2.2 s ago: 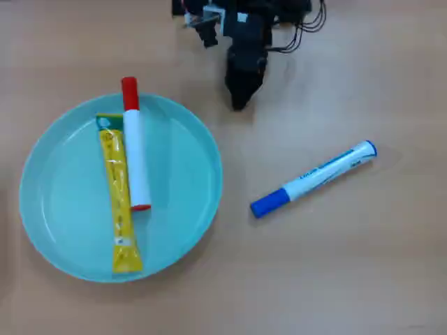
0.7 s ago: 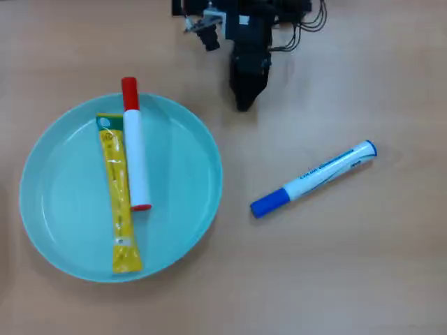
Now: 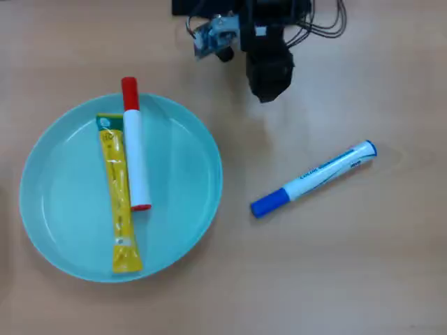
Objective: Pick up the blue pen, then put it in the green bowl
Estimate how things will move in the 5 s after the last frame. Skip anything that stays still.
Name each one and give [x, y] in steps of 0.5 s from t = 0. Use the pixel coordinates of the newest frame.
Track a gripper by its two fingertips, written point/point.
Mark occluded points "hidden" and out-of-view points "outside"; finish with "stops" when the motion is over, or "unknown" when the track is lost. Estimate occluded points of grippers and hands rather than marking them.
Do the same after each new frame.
blue-capped white marker: [314, 179] [314, 179] [314, 179] [314, 179] [314, 179] [314, 179] [314, 179] [318, 187] [318, 177] [310, 144] [301, 111]
gripper: [266, 105]/[266, 105] [300, 84]/[300, 84] [328, 105]/[328, 105] [348, 157]/[334, 144] [354, 192]/[325, 156] [335, 203]/[312, 159] [330, 204]/[307, 163] [322, 191]/[315, 180] [318, 183]/[316, 180] [318, 162]/[318, 158] [317, 127]/[317, 124]

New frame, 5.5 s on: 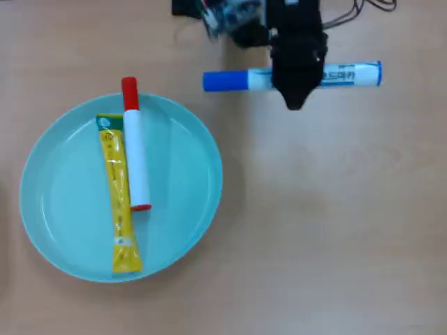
blue-capped white marker: [293, 77] [232, 83] [178, 101] [148, 129] [145, 144] [149, 168] [154, 174] [156, 173] stops
yellow stick sachet: [119, 193] [119, 193] [119, 193] [119, 193] [118, 194] [109, 195] stops
gripper: [293, 112]/[293, 110] [228, 119]/[229, 117] [167, 118]/[169, 117] [133, 151]/[136, 150] [136, 163]/[138, 161] [125, 185]/[141, 175] [103, 196]/[145, 171] [128, 176]/[170, 151] [192, 139]/[220, 117] [240, 121]/[251, 102] [257, 120]/[258, 117]

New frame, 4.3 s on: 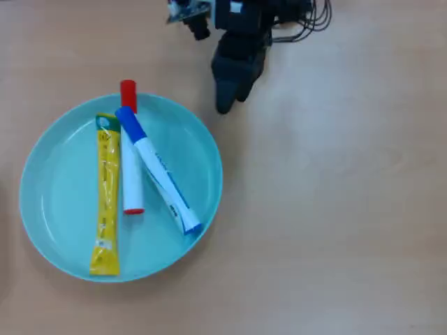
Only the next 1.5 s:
gripper: [221, 123]/[241, 98] [257, 124]/[260, 113] [256, 116]/[257, 115] [249, 115]/[249, 114]

